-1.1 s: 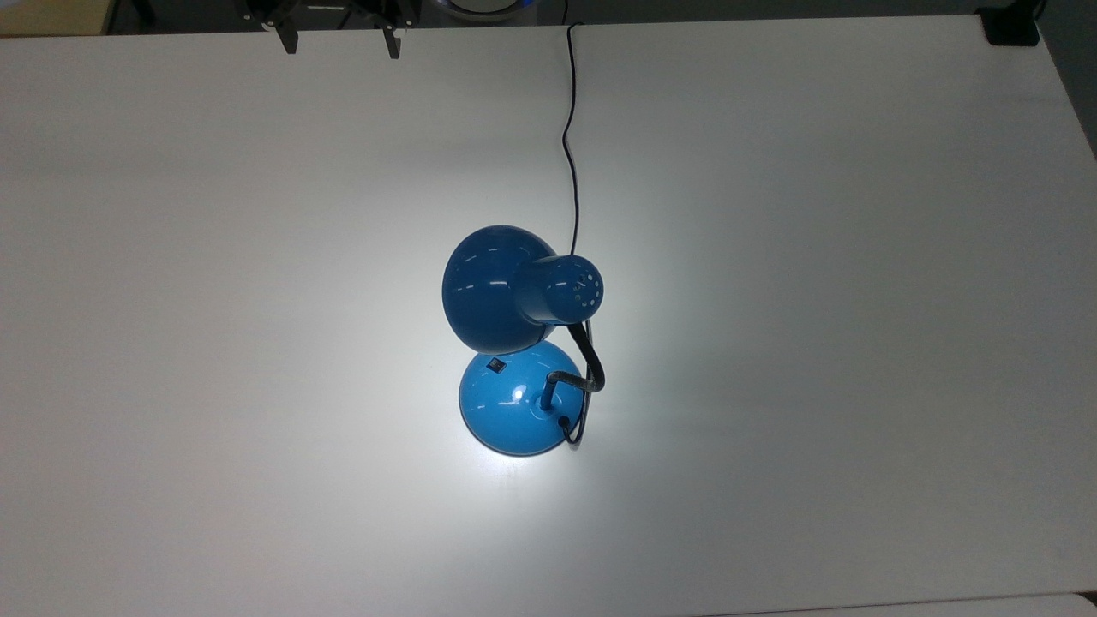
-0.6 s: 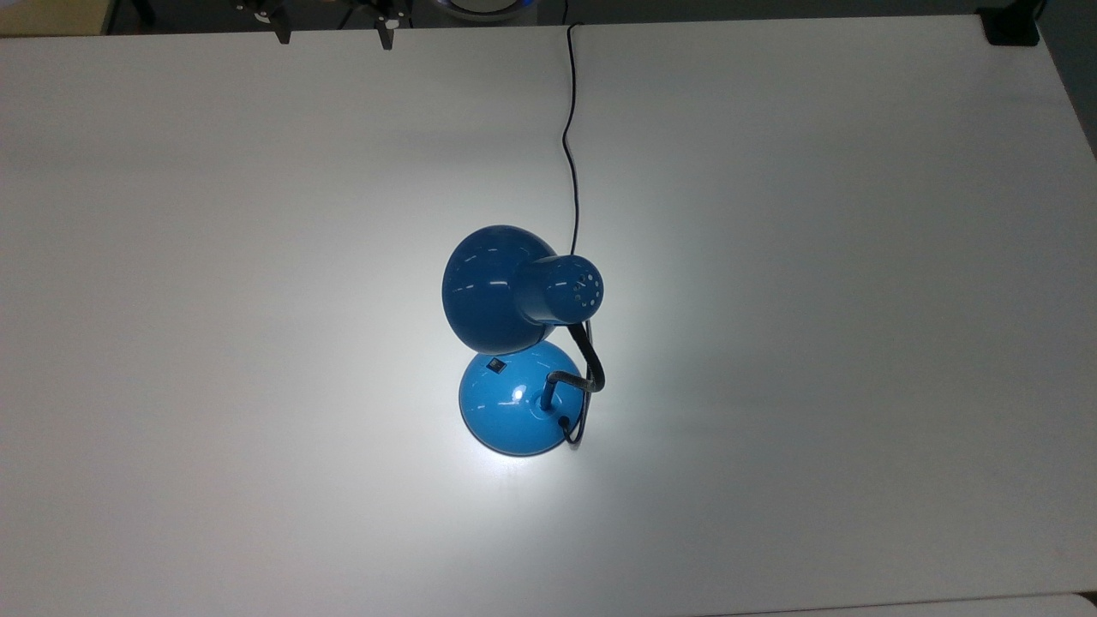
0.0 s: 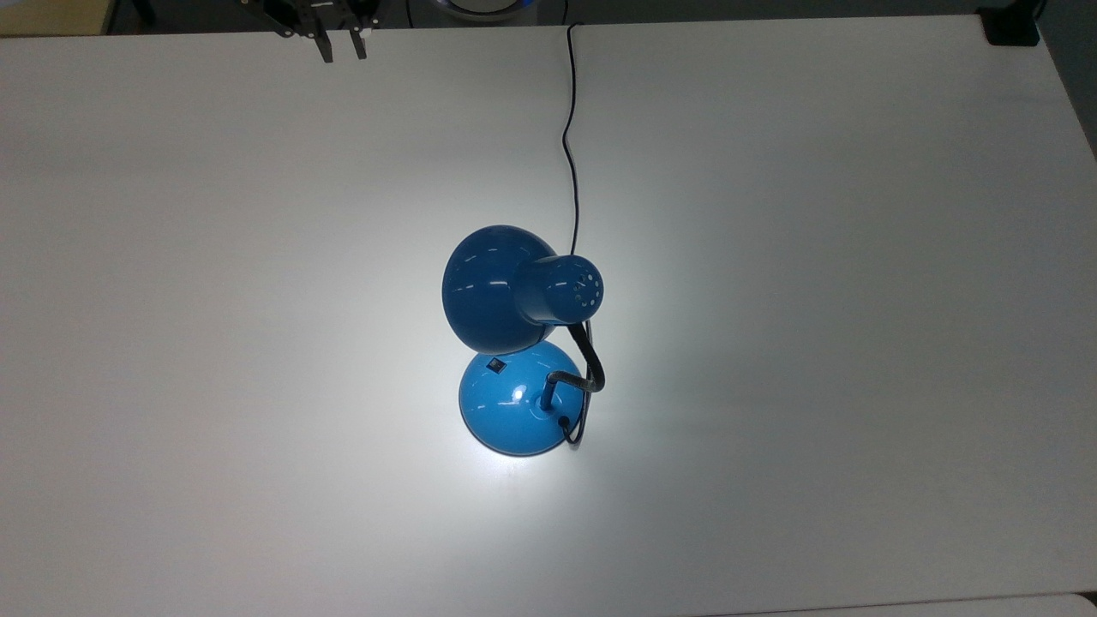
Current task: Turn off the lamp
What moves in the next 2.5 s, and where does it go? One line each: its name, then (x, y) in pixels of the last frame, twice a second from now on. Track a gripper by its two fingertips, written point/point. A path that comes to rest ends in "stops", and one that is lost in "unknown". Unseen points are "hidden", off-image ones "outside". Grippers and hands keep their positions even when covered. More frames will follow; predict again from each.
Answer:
robot gripper: (327, 62)/(362, 58) (401, 232)/(410, 228) (446, 321)/(454, 318) (481, 352)/(488, 349) (492, 364)/(499, 361) (492, 357)/(499, 353)

